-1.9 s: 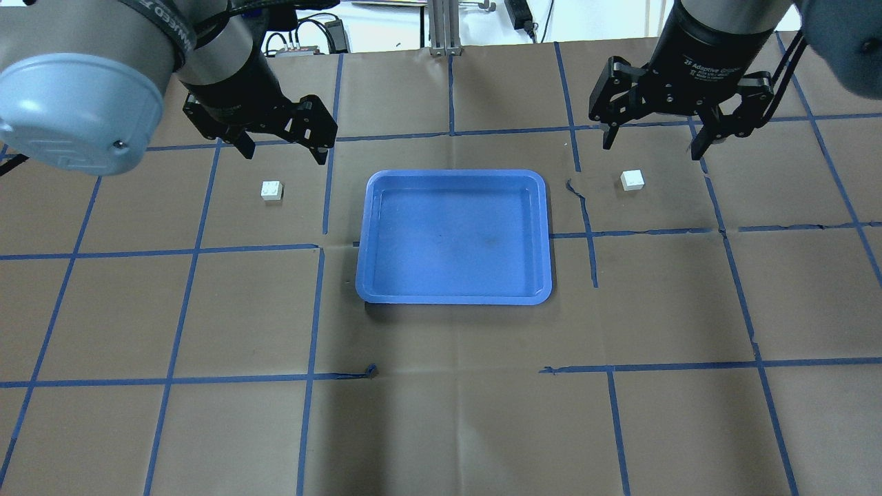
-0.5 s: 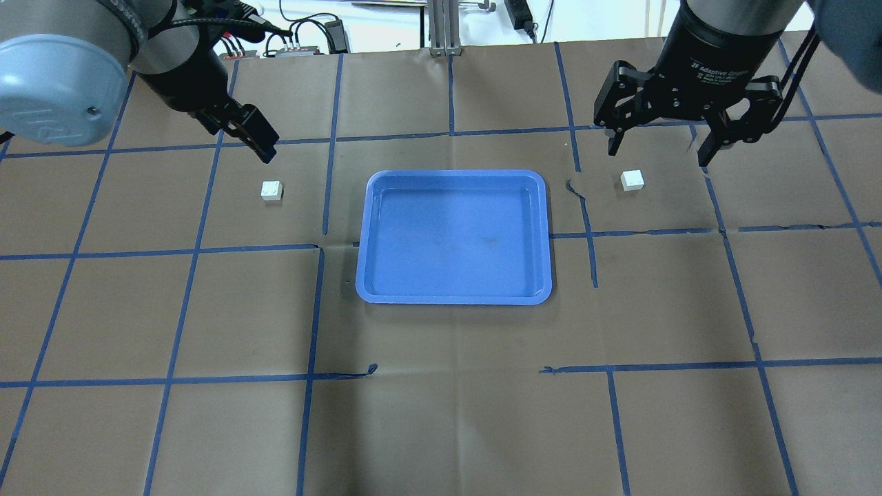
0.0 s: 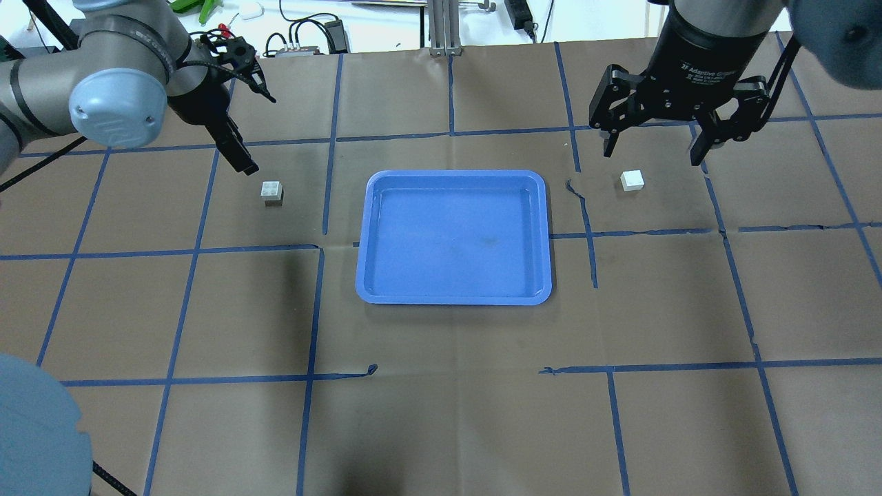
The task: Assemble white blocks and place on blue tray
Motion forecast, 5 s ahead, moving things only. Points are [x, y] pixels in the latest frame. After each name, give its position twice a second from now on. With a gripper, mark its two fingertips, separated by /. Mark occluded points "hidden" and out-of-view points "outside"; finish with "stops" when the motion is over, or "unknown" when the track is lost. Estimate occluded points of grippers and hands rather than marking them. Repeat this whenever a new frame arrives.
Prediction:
white block: [271, 192] [271, 192] [271, 192] [271, 192] [269, 187] [295, 172] [377, 188] [425, 221] [440, 237] [446, 246] [448, 250]
robot's left gripper: [233, 132]/[253, 169] [256, 151]/[250, 190] [271, 176]/[261, 213] [274, 183]/[266, 214] [270, 183]/[266, 197] [291, 165]/[288, 181] [377, 179]/[377, 195] [428, 215]/[428, 231] [440, 234]/[440, 250] [446, 239]/[446, 255] [447, 241]/[447, 257]
robot's right gripper: [609, 152]/[689, 160] [624, 155]/[697, 148] [718, 143]/[764, 109] [739, 133]/[744, 84] [719, 138]/[700, 91] [694, 160]/[672, 117] [674, 173]/[655, 134] [654, 179]/[639, 141] [644, 195]/[631, 158] [639, 202]/[627, 167] [636, 197]/[627, 173]

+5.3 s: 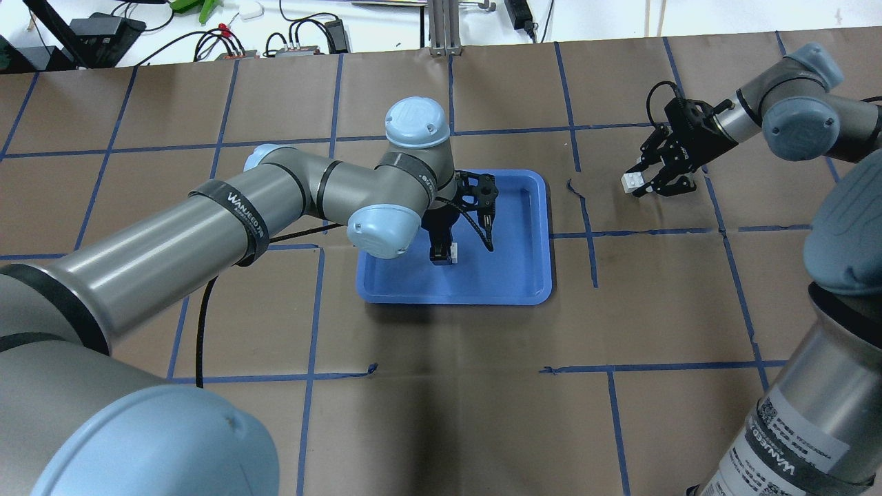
white block: [633, 182] [635, 178] [641, 149] [612, 165] [571, 186] [530, 207] [489, 228] [481, 239] [475, 248] [469, 254] [468, 256]
robot's left gripper: [447, 241]/[447, 260] [445, 225]/[445, 261] [417, 197]/[419, 238] [354, 192]/[358, 239] [292, 179]/[313, 230] [257, 171]/[310, 203] [235, 171]/[303, 183] [232, 174]/[303, 177] [230, 182]/[302, 182] stops
robot's right gripper: [635, 194]/[629, 175] [636, 185]/[631, 171] [640, 160]/[636, 144] [610, 176]/[606, 158] [565, 210]/[562, 191] [509, 226]/[509, 208] [479, 240]/[481, 222] [478, 251]/[480, 233] [472, 257]/[473, 240] [468, 265]/[468, 248] [466, 267]/[467, 250]

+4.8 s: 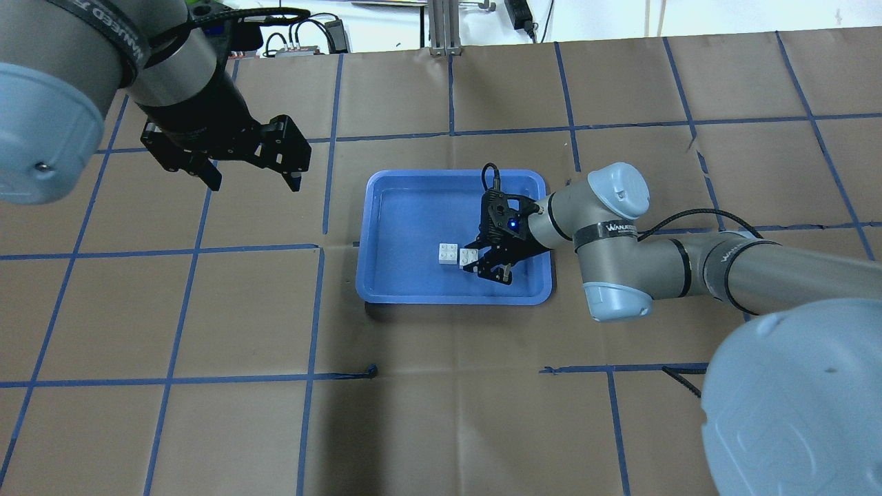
robot's right gripper: [467, 267]/[468, 250] [466, 265]/[467, 248] [466, 263]/[467, 246] [466, 264]/[467, 247] [465, 264]/[466, 247] [465, 264]/[466, 248] [464, 263]/[466, 246] [464, 263]/[466, 243] [466, 268]/[470, 227] [471, 249]/[479, 207] [496, 207]/[518, 172]

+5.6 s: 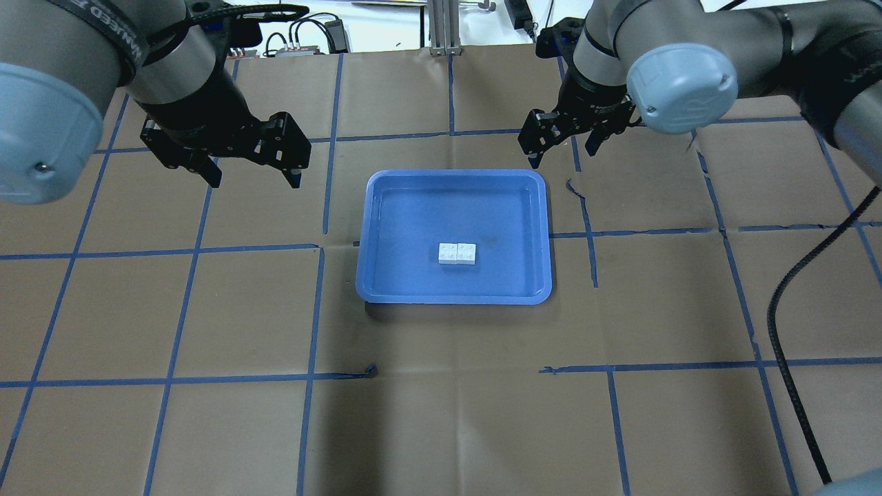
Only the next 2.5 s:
robot's right gripper: [535, 165]/[587, 154] [577, 144]/[645, 141] [616, 131]/[692, 130] [621, 134]/[699, 133] [615, 149]/[693, 148] [614, 150]/[692, 148]

